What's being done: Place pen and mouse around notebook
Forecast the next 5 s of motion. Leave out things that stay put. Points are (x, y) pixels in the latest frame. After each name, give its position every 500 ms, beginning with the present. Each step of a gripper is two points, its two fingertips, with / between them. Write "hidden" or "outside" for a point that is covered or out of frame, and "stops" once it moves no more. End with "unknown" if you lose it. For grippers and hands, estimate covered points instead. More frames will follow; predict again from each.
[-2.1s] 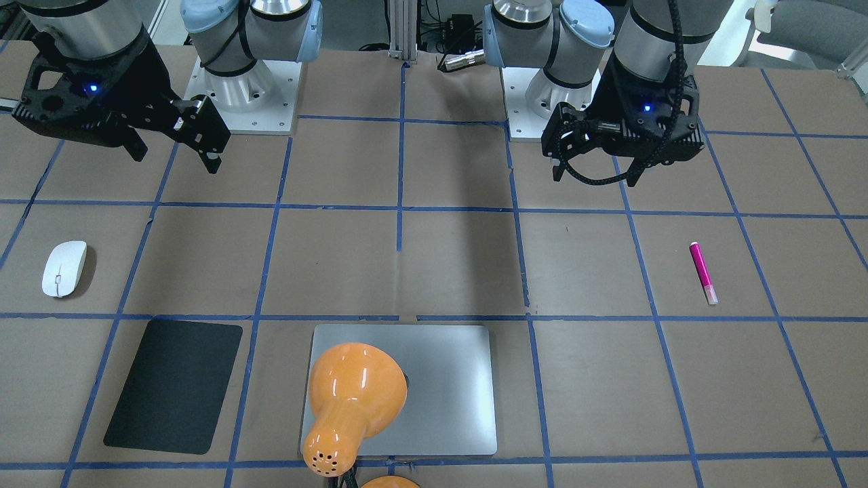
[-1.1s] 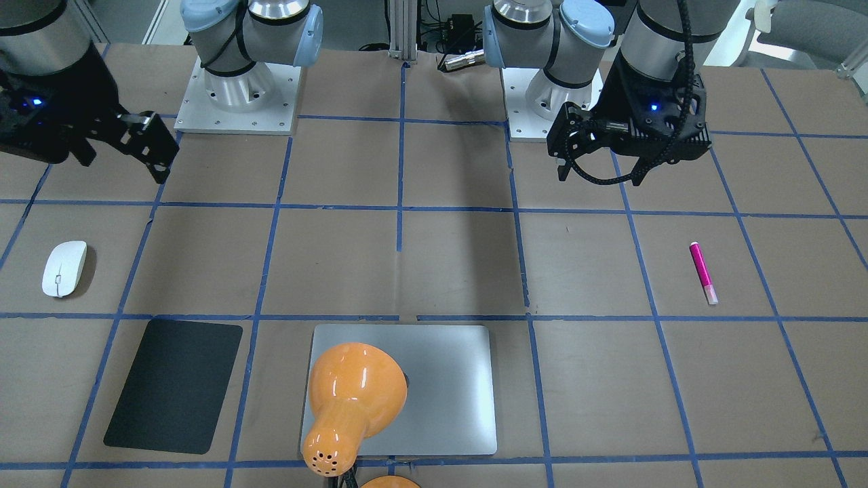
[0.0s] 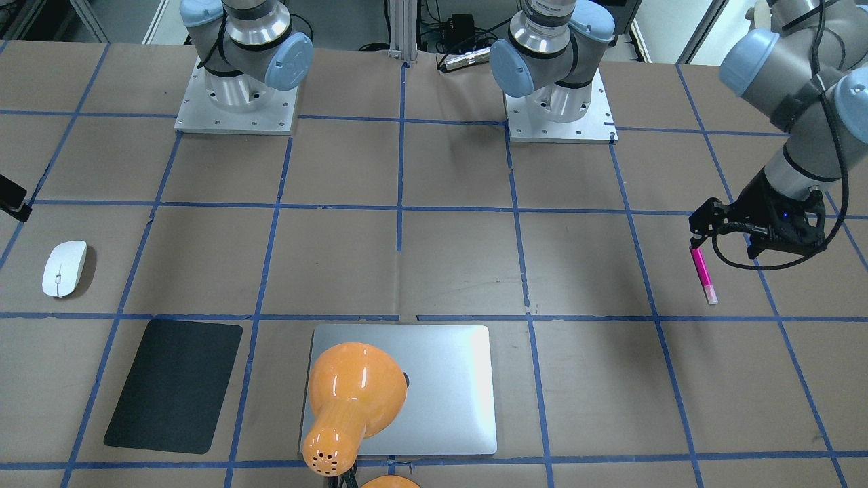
pink pen: (703, 272) (703, 272) (703, 272) (703, 272) (689, 268) (672, 263) (586, 260) (486, 259) (447, 259) (408, 259) (394, 258)
white computer mouse: (64, 268) (64, 268) (64, 268) (64, 268) (64, 268) (64, 268) (64, 268) (63, 268) (61, 268) (59, 268) (71, 292)
robot's left gripper: (743, 255)/(691, 246) (729, 283)/(683, 274) (724, 289)/(684, 283) (706, 287)/(693, 285) (703, 283)/(694, 282) (678, 277)/(670, 278) (596, 273)/(589, 277) (491, 264)/(486, 270) (436, 251)/(434, 258) (416, 257)/(415, 264) (405, 257)/(404, 264)
robot's right gripper: (27, 216)/outside (47, 245)/outside (57, 256)/(5, 251) (76, 260)/(29, 256) (80, 267)/(33, 263) (84, 271)/(38, 268) (85, 271)/(43, 269) (86, 270)/(46, 268) (85, 270)/(50, 268) (80, 270)/(49, 268) (71, 277)/(38, 276)

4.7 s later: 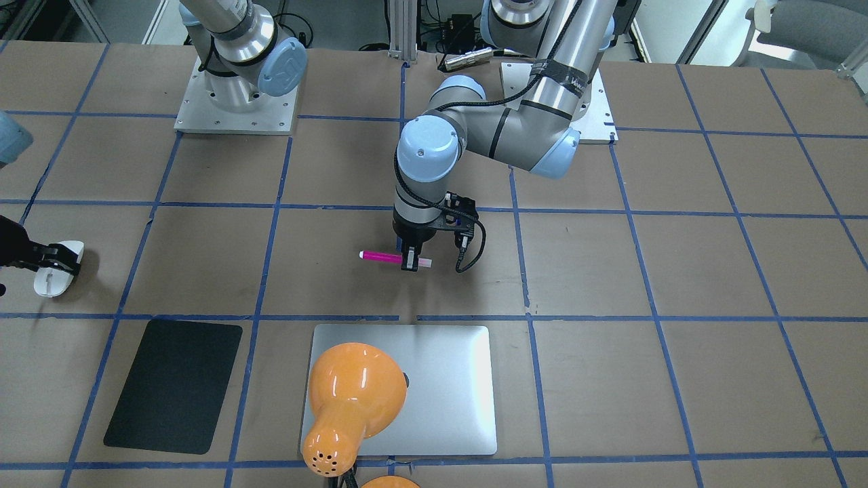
white computer mouse: (58, 268) (78, 304) (98, 340) (121, 372) (153, 389) (167, 395) stops
robot's left gripper: (410, 259)/(409, 266) (407, 252)/(404, 265) (423, 233)/(407, 269) (488, 200)/(453, 234) (562, 181)/(508, 195) (582, 177)/(520, 174) (590, 175)/(528, 169) (591, 172)/(529, 167) (591, 171)/(529, 166) stops
robot's right gripper: (77, 270)/(46, 269) (75, 288)/(41, 288) (110, 331)/(74, 331) (142, 376)/(106, 375) (178, 398)/(144, 394) (188, 395)/(155, 391) (193, 391)/(152, 385) (190, 358)/(136, 351) (194, 256)/(132, 248) (226, 202)/(162, 194) (232, 184)/(170, 177)

